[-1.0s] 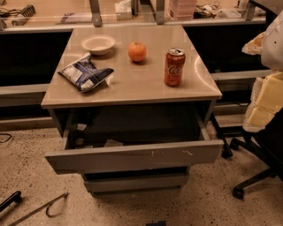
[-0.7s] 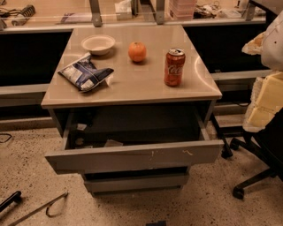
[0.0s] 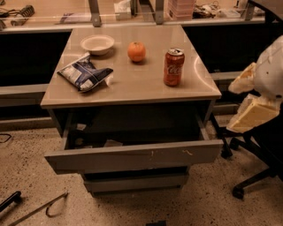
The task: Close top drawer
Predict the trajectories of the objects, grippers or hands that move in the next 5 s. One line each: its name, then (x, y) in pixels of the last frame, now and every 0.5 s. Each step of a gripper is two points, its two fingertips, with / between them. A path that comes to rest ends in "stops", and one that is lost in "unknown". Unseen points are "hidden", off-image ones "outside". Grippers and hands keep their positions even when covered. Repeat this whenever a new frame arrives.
grey top drawer: (134, 140) (134, 140) (134, 140) (134, 140) (134, 140) (134, 140) (134, 140) (134, 140) (134, 140) (134, 139) (134, 133)
robot gripper with yellow fingers: (229, 90)/(228, 128) (221, 111)/(220, 137) (213, 133)/(212, 145) (204, 151)/(204, 154) (196, 160)/(196, 164) (188, 167)/(188, 171) (184, 170)/(183, 174) (181, 170)/(180, 174) (177, 165)/(177, 169) (172, 157)/(172, 162) (171, 149)/(170, 154)

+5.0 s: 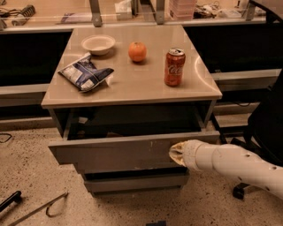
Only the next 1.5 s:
grey top drawer: (134, 133) (133, 128) (133, 124) (133, 121)
robot gripper with yellow fingers: (171, 149)/(170, 154) (170, 141)/(169, 146) (170, 139)/(169, 143) (169, 137)/(169, 141)

